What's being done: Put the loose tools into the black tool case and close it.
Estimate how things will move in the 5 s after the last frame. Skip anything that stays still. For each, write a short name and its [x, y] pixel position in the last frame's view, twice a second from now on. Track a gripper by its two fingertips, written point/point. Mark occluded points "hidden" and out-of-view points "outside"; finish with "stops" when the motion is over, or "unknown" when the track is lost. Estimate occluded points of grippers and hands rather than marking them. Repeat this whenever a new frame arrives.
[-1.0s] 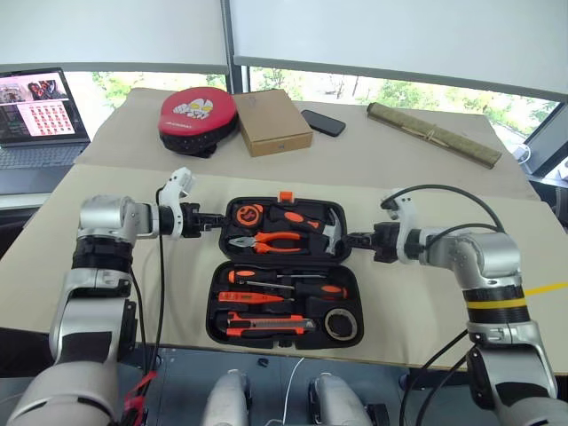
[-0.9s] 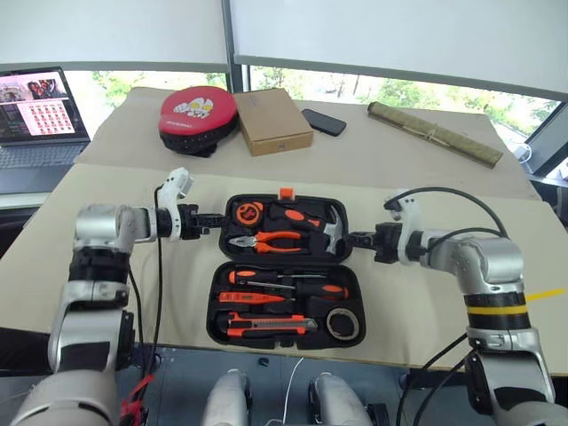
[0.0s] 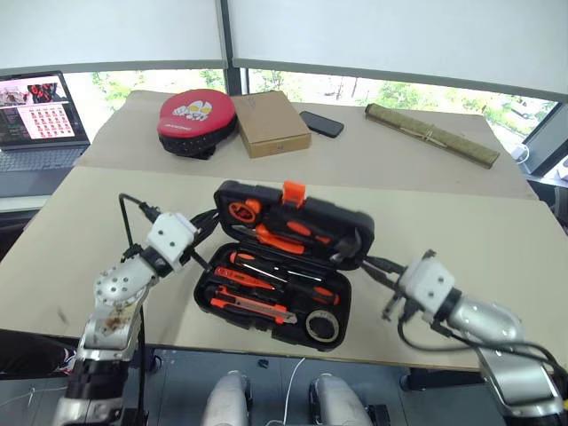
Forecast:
black tool case with orange latch: [282, 268] [270, 281] [270, 289] [279, 290] [304, 275] [304, 273] [308, 269] [306, 270] [306, 270] [302, 267] [300, 264]
left gripper: [219, 209]/[221, 215] [202, 234]/[207, 243] [200, 258]/[202, 265] [209, 281]/[207, 286] [223, 285]/[222, 289] [214, 266]/[213, 269] [245, 262]/[244, 266] [292, 259]/[291, 262] [310, 259]/[308, 263] stops
right gripper: [362, 256]/[359, 263] [354, 293]/[349, 303] [346, 319]/[344, 325] [349, 324]/[349, 329] [373, 291]/[373, 295] [359, 302]/[359, 306] [355, 294]/[355, 297] [341, 310]/[341, 314] [331, 310]/[331, 314] [326, 302]/[326, 306] [321, 307]/[321, 310]

